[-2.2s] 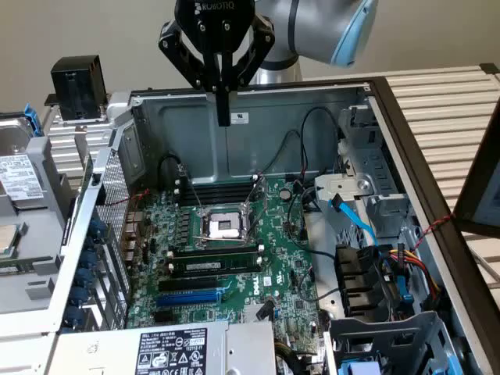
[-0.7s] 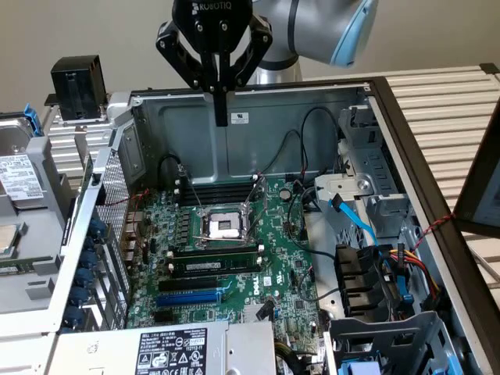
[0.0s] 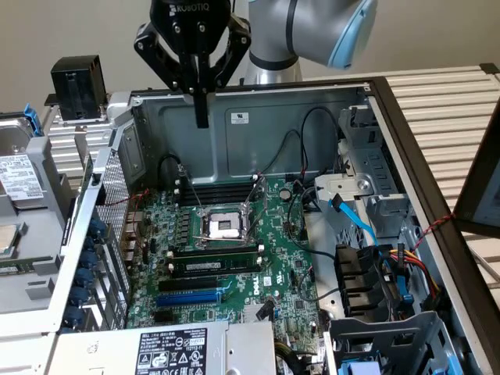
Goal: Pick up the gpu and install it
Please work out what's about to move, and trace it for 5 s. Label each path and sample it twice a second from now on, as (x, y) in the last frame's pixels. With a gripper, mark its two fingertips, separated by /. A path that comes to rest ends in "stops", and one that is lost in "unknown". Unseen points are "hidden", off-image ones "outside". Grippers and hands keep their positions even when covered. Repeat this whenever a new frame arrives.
gripper: (221, 135)/(220, 135) (198, 137)/(197, 137) (175, 139)/(175, 139) (153, 142)/(152, 142) (130, 143)/(130, 144) (110, 145)/(109, 145) (90, 147)/(90, 147) (70, 150)/(69, 150) (50, 154)/(49, 154) (31, 158)/(30, 158) (9, 160)/(9, 160)

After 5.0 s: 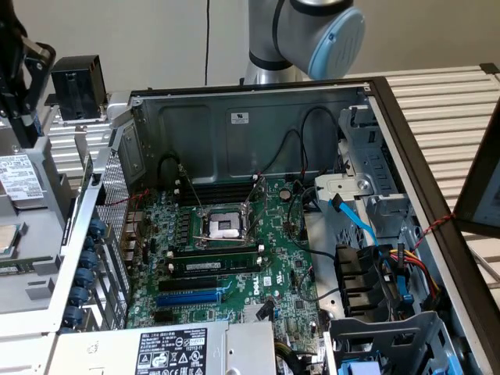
gripper: (9, 160)/(9, 160) outside outside outside outside outside (2, 161)/outside (6, 155)/outside (5, 159)/outside (8, 167)/outside (12, 174)/outside

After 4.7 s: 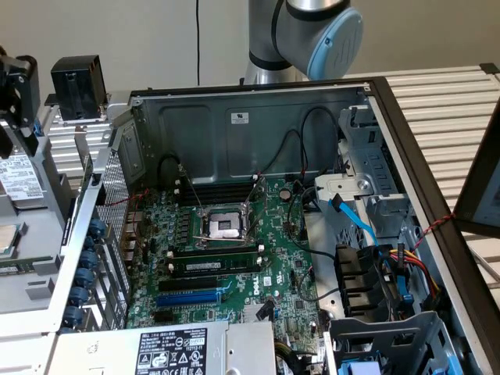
gripper: (10, 170)/outside (12, 177)/outside (15, 183)/outside (17, 189)/outside (19, 193)/outside (22, 196)/outside (29, 198)/(1, 200) (35, 201)/(7, 203) (39, 202)/(12, 204) (45, 209)/(17, 211) (54, 216)/(26, 217)

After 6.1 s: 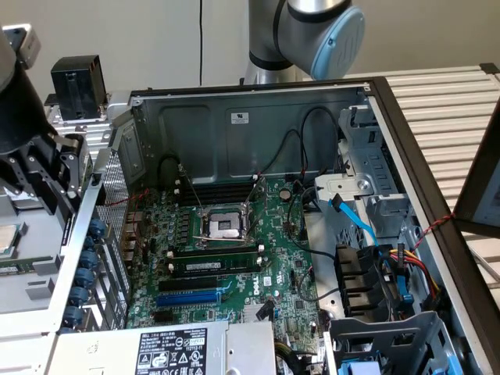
gripper: (61, 228)/(35, 230) (66, 230)/(40, 232) (69, 233)/(43, 235) (69, 238)/(44, 240) (72, 241)/(47, 242) (73, 242)/(48, 243) (73, 243)/(48, 244) stops

